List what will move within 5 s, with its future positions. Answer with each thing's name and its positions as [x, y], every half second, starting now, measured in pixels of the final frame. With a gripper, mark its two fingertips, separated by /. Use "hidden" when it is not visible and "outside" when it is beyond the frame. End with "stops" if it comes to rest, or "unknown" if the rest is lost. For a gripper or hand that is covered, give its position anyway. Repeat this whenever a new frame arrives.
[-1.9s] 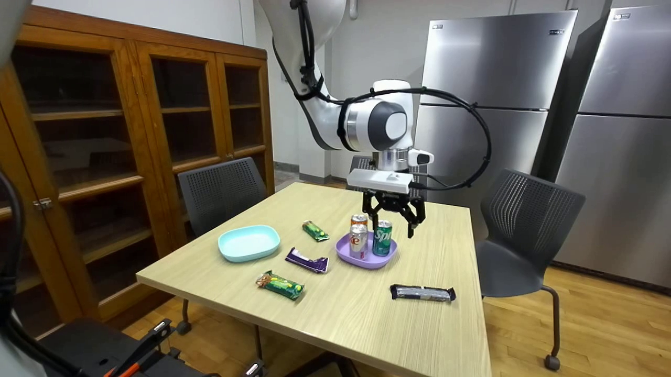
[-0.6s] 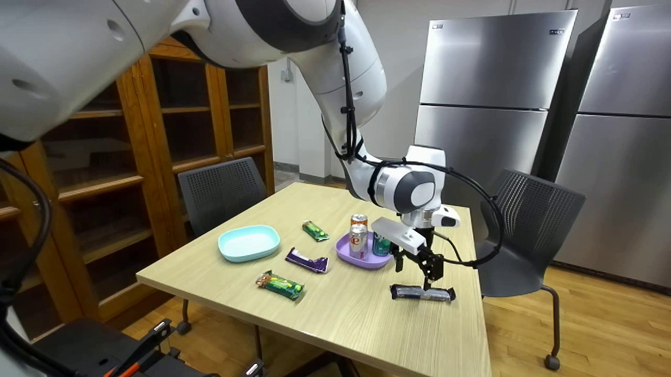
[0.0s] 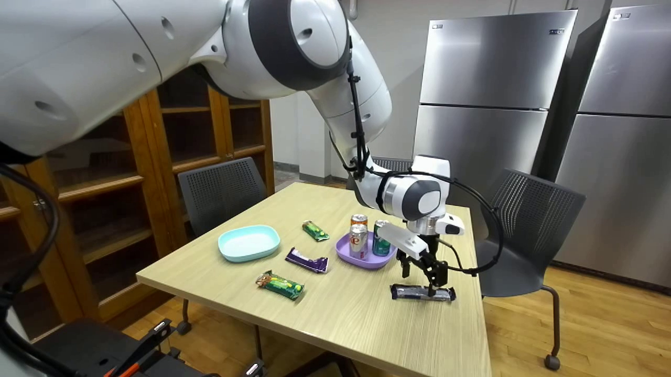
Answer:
black and silver snack bar: [423, 293] [423, 293] [424, 292] [421, 290] [420, 286] [407, 283] [367, 282] [316, 278] [283, 267] [257, 253] [243, 245]
gripper: [432, 296]/[406, 279] [434, 299]/[409, 282] [434, 300]/[411, 284] [424, 296]/[416, 290] [424, 293]/[417, 288] [415, 289]/[408, 284] [372, 288]/[365, 283] [322, 283]/[314, 280] [289, 270]/[282, 268] [261, 255]/[254, 255] [247, 246]/[240, 246]

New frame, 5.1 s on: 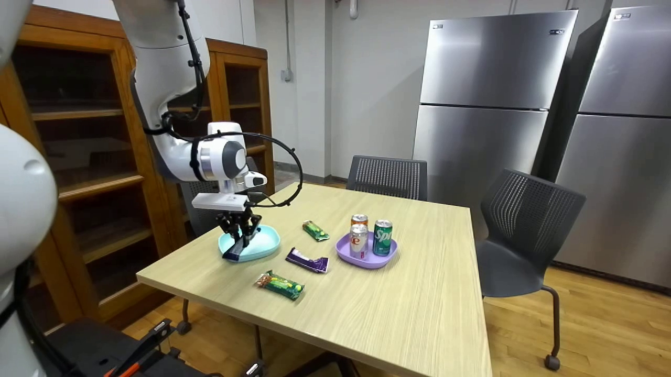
gripper: [246, 245]/[239, 245] [245, 244]/[238, 244] [248, 239]/[241, 239] [250, 239]/[243, 239] [259, 234]/[238, 234] [262, 232]/[237, 232] [287, 226]/[261, 227] [308, 221]/[279, 222] [306, 222]/[278, 223] [312, 222]/[283, 223] [317, 226]/[288, 230]

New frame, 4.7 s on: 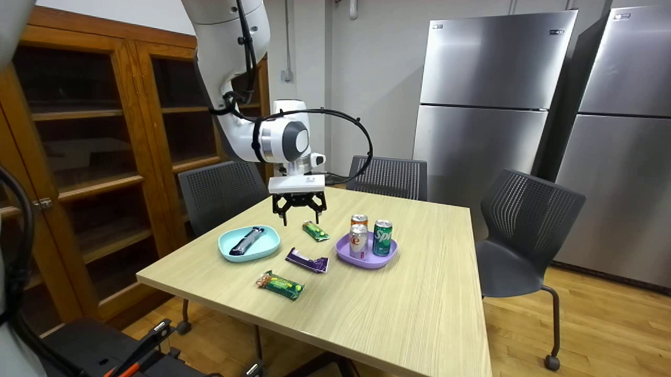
purple snack bar: [307, 262] [307, 262] [307, 262] [307, 262] [307, 262] [307, 262] [309, 259] [308, 244] [294, 228] [271, 223] [257, 228]
gripper: [316, 222]/[287, 225] [314, 230]/[286, 236] [314, 240]/[289, 249] [314, 247]/[291, 258] [316, 251]/[293, 262] [316, 255]/[296, 265] [311, 258]/[304, 262] [307, 244]/[304, 247] [296, 224]/[292, 226] [273, 222]/[269, 223] [255, 226]/[251, 227]

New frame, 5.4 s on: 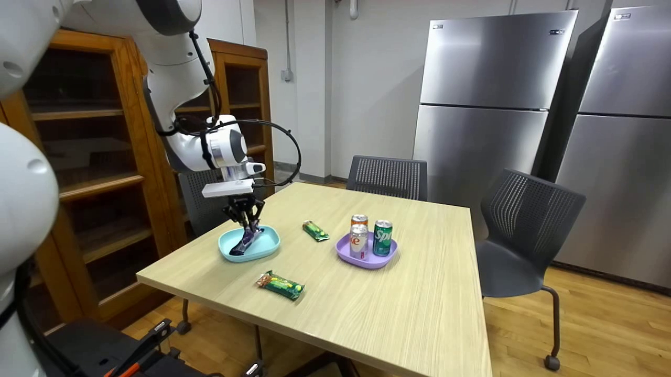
gripper: [253, 231]/[248, 232] [257, 233]/[252, 233] [261, 231]/[247, 232] [272, 207]/[246, 211] [290, 199]/[265, 206] [307, 198]/[283, 207] [313, 204]/[290, 212] [317, 210]/[296, 218] [319, 214]/[299, 223] [321, 219]/[301, 227] [323, 221]/[303, 229]

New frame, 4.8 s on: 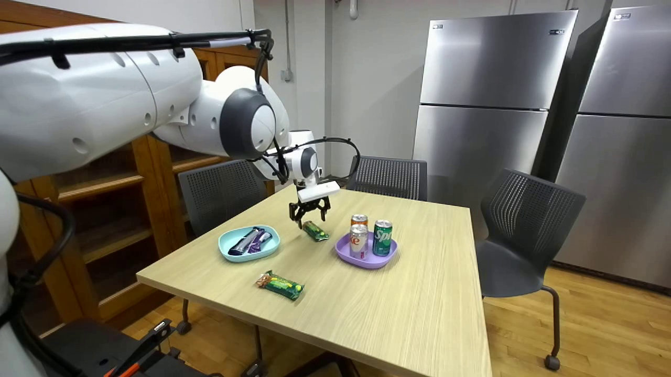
green snack bar: [315, 230] [315, 230] [317, 227] [314, 211] [299, 199] [276, 198] [255, 207] [244, 219] [239, 226] [235, 231] [232, 235]
gripper: [323, 220]/[302, 228] [321, 225]/[304, 232] [318, 227]/[310, 230] [318, 209]/[310, 212] [304, 197]/[295, 199] [281, 196]/[271, 198] [262, 207]/[252, 209] [253, 220]/[242, 221] [245, 225]/[234, 226] [243, 228]/[233, 229] [241, 234]/[231, 234]

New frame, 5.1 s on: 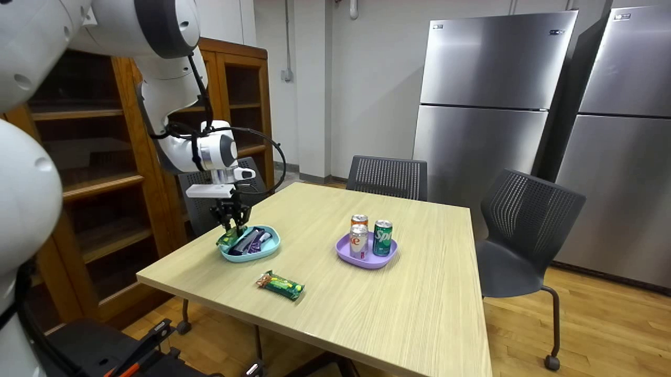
gripper: [240, 235]/[231, 235] [248, 231]/[229, 230] [257, 220]/[233, 220] [270, 211]/[243, 214] [297, 221]/[269, 228] [309, 238]/[283, 247] [310, 247]/[285, 256] [308, 249]/[283, 259] [302, 257]/[279, 268] [294, 271]/[272, 284] [289, 277]/[268, 292]

